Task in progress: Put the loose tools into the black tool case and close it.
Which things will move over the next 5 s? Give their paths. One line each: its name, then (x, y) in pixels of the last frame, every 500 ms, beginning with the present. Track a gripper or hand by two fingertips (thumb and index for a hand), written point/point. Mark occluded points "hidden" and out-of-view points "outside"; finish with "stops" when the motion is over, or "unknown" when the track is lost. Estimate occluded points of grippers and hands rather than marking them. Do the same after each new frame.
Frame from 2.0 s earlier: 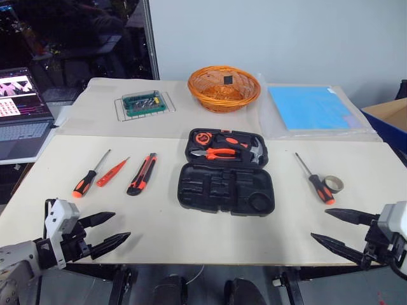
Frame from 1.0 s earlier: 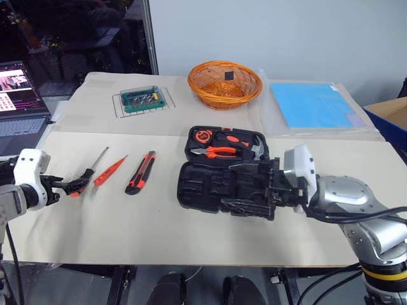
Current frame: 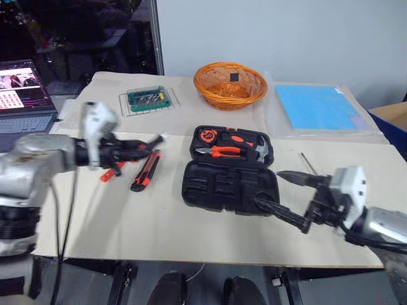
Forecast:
black and orange screwdriver: (145, 147) (213, 170) (216, 168) (215, 168) (215, 168) (216, 168) (216, 168) (216, 168) (215, 168) stops
black and orange screwdriver: (322, 181) (315, 178) (319, 179) (317, 179) (316, 179) (319, 179) (319, 179) (307, 176) (275, 170) (245, 177) (240, 178)
left gripper: (147, 144)/(151, 152) (200, 165)/(201, 173) (205, 165)/(205, 172) (208, 164)/(208, 171) (213, 164)/(212, 170) (224, 161)/(226, 168) (226, 168)/(235, 195) (213, 170)/(224, 194) (184, 179)/(194, 203) (160, 186)/(169, 210) (163, 181)/(173, 205)
right gripper: (276, 173)/(253, 199) (312, 182)/(291, 208) (310, 177)/(287, 205) (309, 176)/(288, 200) (308, 175)/(288, 195) (327, 181)/(306, 194) (326, 182)/(315, 190) (323, 182)/(317, 189) (291, 170)/(287, 179) (262, 170)/(261, 181) (262, 162)/(260, 172)

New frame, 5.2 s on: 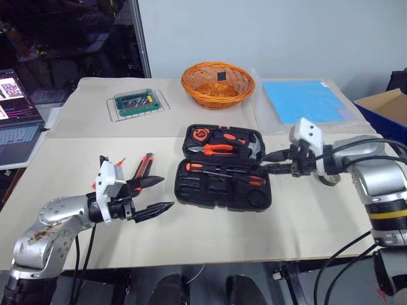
orange voltage tester pen: (108, 174) (108, 174) (109, 174) (109, 174) (144, 172) (211, 179) (212, 180) (211, 180) stops
left gripper: (164, 179)/(174, 203) (161, 167)/(176, 186) (133, 162)/(152, 175) (102, 166)/(117, 171) (138, 169)/(141, 175) (199, 179)/(201, 184) (202, 178)/(204, 184) (206, 171)/(207, 177) (210, 166)/(210, 170) (211, 174)/(211, 177) (210, 180)/(210, 183)
right gripper: (261, 159)/(259, 168) (238, 172)/(237, 179) (236, 173)/(232, 186) (244, 170)/(233, 196) (262, 179)/(247, 210) (289, 186)/(272, 219) (296, 187)/(277, 219) (299, 187)/(277, 219) (295, 186)/(274, 218) (294, 188)/(274, 219) (293, 190)/(273, 222)

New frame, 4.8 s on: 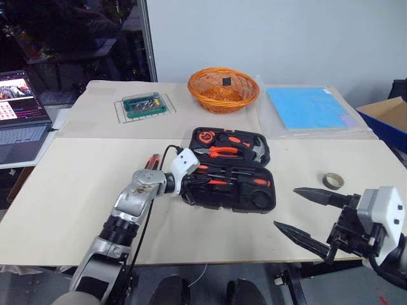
orange and black utility knife: (146, 175) (142, 177) (145, 176) (148, 175) (157, 171) (167, 167) (218, 190) (223, 196) (222, 199) stops
left gripper: (211, 178)/(210, 181) (209, 179)/(208, 183) (207, 170)/(206, 173) (206, 174)/(206, 178) (189, 171)/(193, 176) (172, 168)/(181, 174) (205, 189)/(208, 200) (209, 193)/(211, 203) (215, 177)/(218, 187) (216, 187)/(216, 191) (230, 182)/(231, 189)
right gripper: (293, 190)/(273, 222) (293, 190)/(273, 222) (291, 189)/(272, 221) (290, 189)/(271, 221) (287, 187)/(269, 219) (284, 185)/(268, 218) (307, 189)/(291, 226) (315, 196)/(294, 234) (309, 191)/(290, 228) (317, 202)/(295, 233) (347, 192)/(319, 209)

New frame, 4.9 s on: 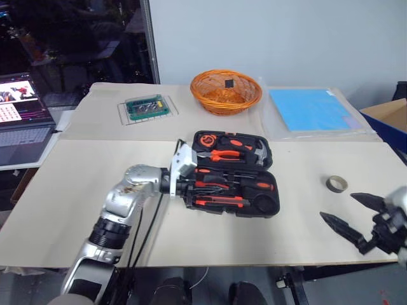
roll of tape: (337, 184) (338, 184) (339, 184) (330, 182) (308, 181) (287, 180) (268, 196) (265, 202) (264, 202) stops
left gripper: (228, 186)/(228, 189) (239, 169)/(245, 187) (239, 163)/(249, 187) (234, 164)/(244, 189) (227, 168)/(236, 193) (220, 172)/(228, 196) (197, 186)/(200, 212) (189, 176)/(193, 198) (196, 147)/(198, 155) (195, 142)/(196, 147) (192, 141)/(193, 147)
right gripper: (350, 194)/(320, 213) (335, 184)/(314, 194) (334, 179)/(324, 185) (328, 179)/(324, 184) (308, 180)/(303, 185) (287, 182)/(282, 187) (269, 195)/(263, 204) (259, 188)/(255, 203) (266, 154)/(265, 159) (263, 150)/(263, 154) (270, 142)/(270, 145)

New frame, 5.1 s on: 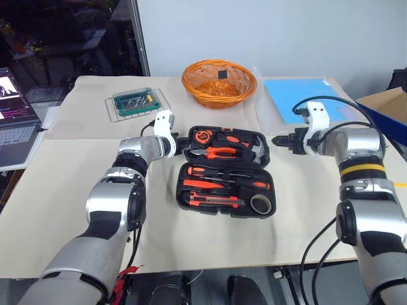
black and orange screwdriver: (214, 173) (215, 174) (214, 175) (216, 165) hidden hidden hidden hidden hidden hidden hidden
black and orange screwdriver: (240, 182) (242, 185) (242, 186) (243, 173) hidden hidden hidden hidden hidden hidden hidden
orange voltage tester pen: (206, 185) (206, 186) (206, 187) (209, 177) hidden hidden hidden hidden hidden hidden hidden
orange and black utility knife: (215, 201) (215, 203) (215, 204) (219, 192) hidden hidden hidden hidden hidden hidden hidden
roll of tape: (261, 204) (261, 208) (261, 210) (265, 194) hidden hidden hidden hidden hidden hidden hidden
black tool case: (226, 173) (228, 175) (228, 176) (232, 154) (226, 183) (225, 191) (228, 173) (228, 166) (226, 166) stops
left gripper: (192, 141)/(193, 147) (193, 142)/(193, 147) (193, 142)/(194, 147) (188, 126)/(191, 130) (159, 167)/(161, 175) (160, 179)/(161, 197) (190, 173)/(194, 198) (217, 172)/(221, 197) (214, 173)/(217, 199) (211, 175)/(214, 200) (211, 175)/(213, 201)
right gripper: (272, 139)/(272, 142) (262, 148)/(263, 152) (267, 149)/(267, 153) (279, 132)/(280, 135) (298, 196)/(295, 205) (267, 230)/(266, 233) (260, 188)/(258, 194) (272, 185)/(265, 190) (255, 187)/(250, 191) (238, 189)/(235, 192) (231, 190)/(229, 193)

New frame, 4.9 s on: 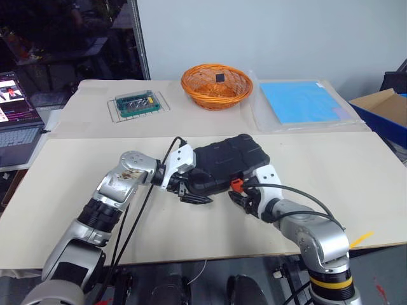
left gripper: (211, 175)/(213, 201) (211, 175)/(214, 200) (213, 175)/(215, 200) (214, 174)/(217, 200) (214, 174)/(218, 200) (212, 173)/(215, 197) (216, 173)/(219, 196) stops
right gripper: (231, 191)/(229, 193) (234, 189)/(231, 192) (235, 186)/(233, 189) (233, 187)/(231, 189) (240, 178)/(238, 182) (236, 179)/(234, 182) (235, 176)/(233, 179) (238, 180)/(235, 183) (237, 182)/(235, 185) (241, 177)/(238, 180) (240, 176)/(237, 179)
human hand: outside (1, 162)/(13, 167) (3, 162)/(12, 167) (10, 157)/(19, 161) (9, 162)/(14, 167) (3, 170)/(7, 178) (1, 173)/(11, 182) (2, 172)/(12, 175) stops

